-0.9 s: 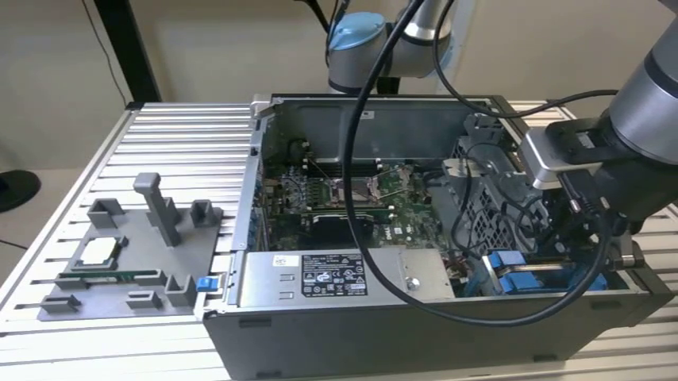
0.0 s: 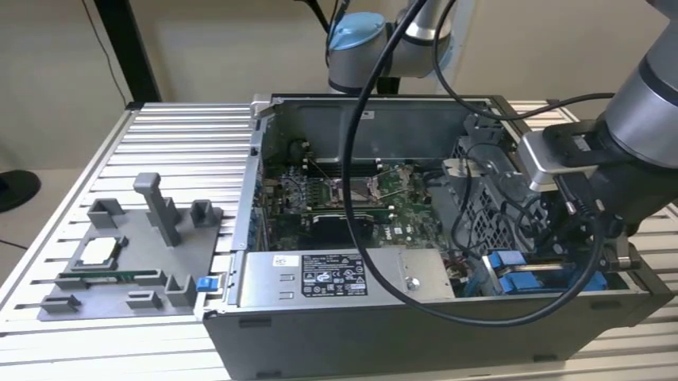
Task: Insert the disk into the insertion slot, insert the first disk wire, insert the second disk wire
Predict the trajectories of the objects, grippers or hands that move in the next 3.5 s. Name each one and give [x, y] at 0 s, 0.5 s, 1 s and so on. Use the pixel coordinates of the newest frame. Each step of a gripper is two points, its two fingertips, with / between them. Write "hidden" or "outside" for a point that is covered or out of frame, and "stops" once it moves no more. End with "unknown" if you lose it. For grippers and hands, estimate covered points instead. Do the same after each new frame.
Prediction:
gripper: [547, 246]/[548, 246] [546, 248]/[546, 248] [546, 248]/[546, 248] [536, 211]/[568, 279] [545, 197]/[579, 267] [554, 184]/[591, 254] [554, 183]/[592, 253] [566, 222]/[566, 222]

